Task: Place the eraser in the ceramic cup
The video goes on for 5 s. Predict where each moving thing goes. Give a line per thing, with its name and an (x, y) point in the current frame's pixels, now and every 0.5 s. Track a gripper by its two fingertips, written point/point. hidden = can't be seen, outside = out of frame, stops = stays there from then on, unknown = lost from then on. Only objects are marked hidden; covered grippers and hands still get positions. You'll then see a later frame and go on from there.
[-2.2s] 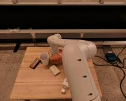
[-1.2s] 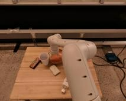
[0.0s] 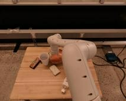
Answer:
robot's right gripper: (50, 60)/(58, 57) (51, 58)/(59, 55) (49, 51)/(59, 48) (43, 48)/(53, 44) (31, 50)/(40, 45) (27, 56)/(35, 50) (30, 63)/(38, 57) (31, 65)/(40, 60) (32, 64)/(41, 60) (32, 63)/(41, 60) (30, 61)/(40, 57)

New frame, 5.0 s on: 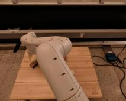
orange and black eraser: (35, 63) (35, 63) (35, 63) (35, 63) (35, 63) (35, 63) (36, 63) (35, 64) (35, 64) (34, 60) (33, 57)
robot's right gripper: (30, 61)/(40, 57) (28, 60)/(38, 57) (30, 58)/(39, 55) (32, 58)/(41, 56) (33, 60)/(42, 57) (33, 61)/(42, 58) (36, 61)/(41, 59) (37, 60)/(38, 59) (35, 58)/(36, 58) (34, 55)/(35, 54) (33, 51)/(34, 51)

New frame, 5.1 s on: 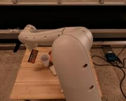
orange and black eraser: (33, 56) (36, 52) (39, 50) (43, 50) (45, 51) (47, 53) (54, 56) (57, 57) stops
robot's right gripper: (33, 51)/(34, 50) (36, 45)/(37, 45) (40, 44)/(41, 44) (43, 44)/(44, 43) (42, 47)/(50, 44) (42, 48)/(54, 44) (42, 48)/(54, 44) (39, 49)/(51, 45) (44, 47)/(56, 45) (47, 49)/(58, 47) (49, 52)/(60, 51)

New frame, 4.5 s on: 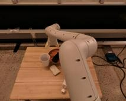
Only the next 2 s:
robot's right gripper: (47, 49)/(58, 47) (49, 52)/(60, 51) (51, 54)/(62, 53) (51, 55)/(62, 55) (52, 56)/(62, 55)

